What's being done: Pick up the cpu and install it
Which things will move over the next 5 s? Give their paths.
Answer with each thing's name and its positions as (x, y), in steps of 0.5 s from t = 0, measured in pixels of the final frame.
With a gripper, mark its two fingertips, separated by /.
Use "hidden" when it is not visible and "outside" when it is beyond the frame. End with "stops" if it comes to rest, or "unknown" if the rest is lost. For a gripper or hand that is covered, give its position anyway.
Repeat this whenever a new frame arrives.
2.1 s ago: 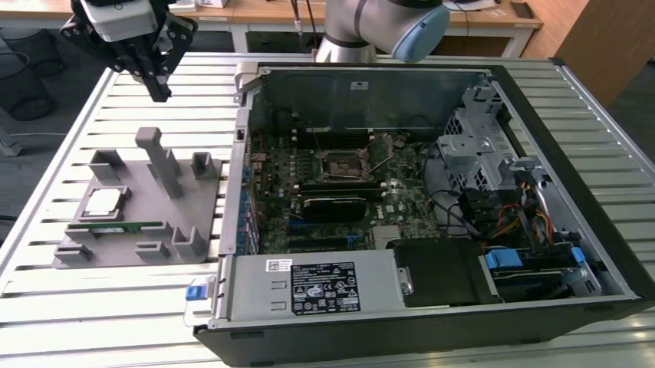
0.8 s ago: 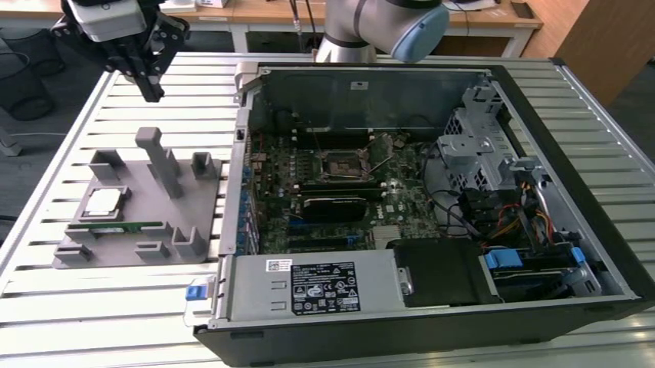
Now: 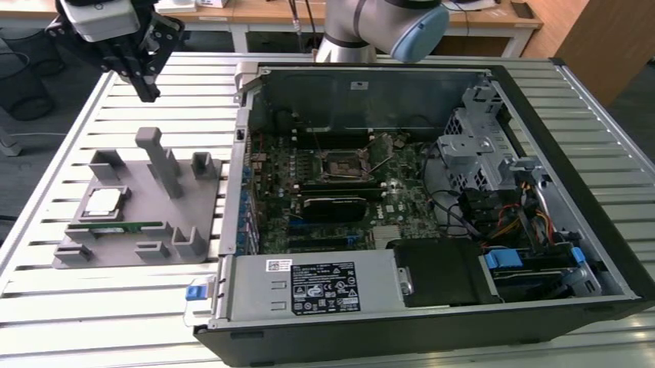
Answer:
gripper: (155, 102)/(155, 102) (153, 102)/(152, 102) (150, 102)/(150, 102) (148, 102)/(147, 102) (145, 102)/(145, 102) (142, 102)/(142, 102) (140, 102)/(139, 102) (137, 102)/(137, 102) (132, 102)/(132, 102) (126, 102)/(125, 102) (119, 102)/(118, 102)

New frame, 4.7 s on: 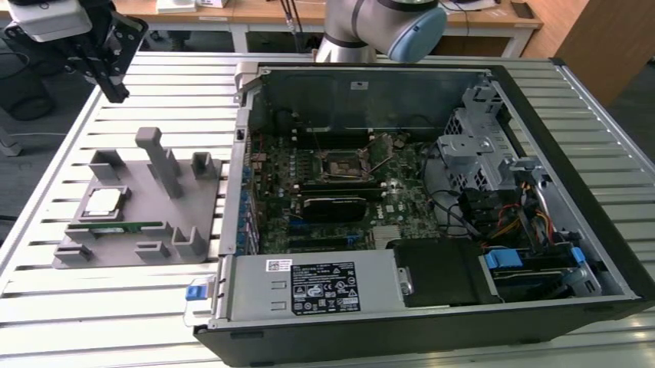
gripper: (123, 102)/(123, 102) (116, 102)/(116, 102) (110, 102)/(109, 102) (104, 102)/(104, 102) (99, 102)/(99, 102) (94, 102)/(94, 102) (90, 102)/(89, 102) (85, 102)/(85, 102) (81, 102)/(81, 102) (77, 102)/(76, 102) (73, 102)/(72, 102)

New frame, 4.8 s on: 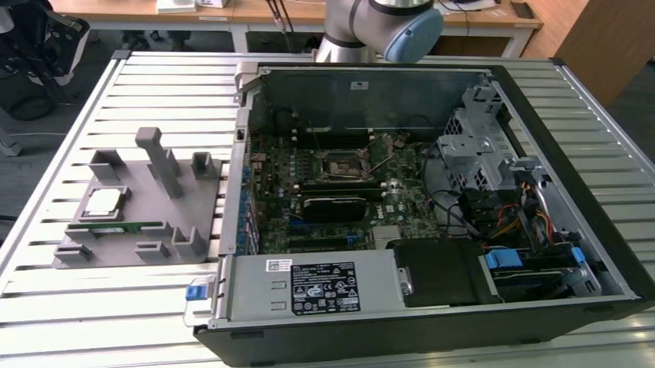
gripper: (74, 102)/(74, 102) (70, 102)/(69, 102) (66, 103)/(65, 103) (61, 103)/(60, 103) (56, 103)/(56, 103) (50, 104)/(50, 104) (45, 104)/(44, 104) (41, 105)/(41, 105) stops

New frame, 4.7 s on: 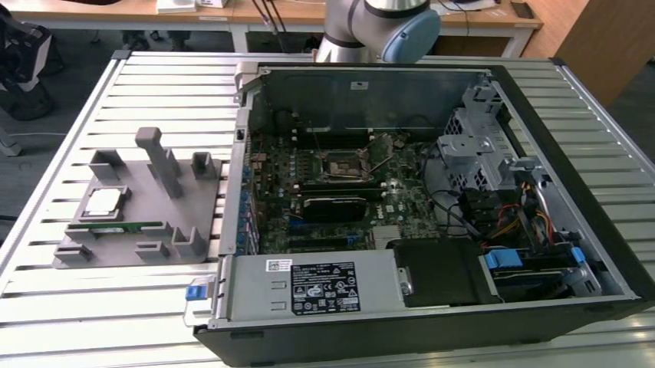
gripper: (42, 108)/(42, 108) (44, 110)/(43, 110) (45, 112)/(45, 112) (47, 115)/(47, 115) (48, 117)/(48, 117) (50, 119)/(49, 119) (52, 121)/(51, 121) (61, 123)/(45, 123) (70, 127)/(39, 126) (77, 129)/(33, 128) (81, 130)/(31, 130)

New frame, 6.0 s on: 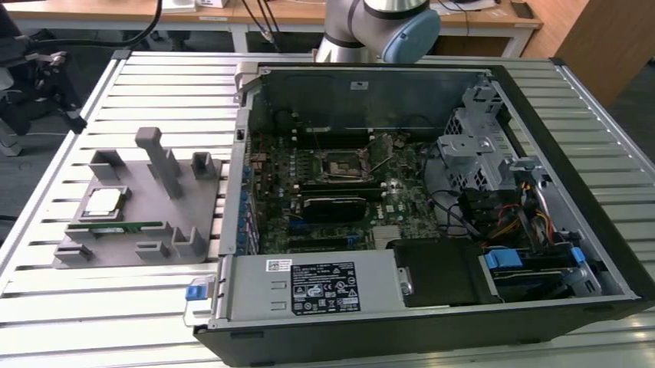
gripper: (83, 132)/(33, 133) (84, 133)/(34, 134) (84, 134)/(35, 135) (85, 135)/(36, 136) (85, 136)/(37, 137) (86, 137)/(37, 138) (87, 139)/(38, 139) (88, 140)/(40, 141) stops

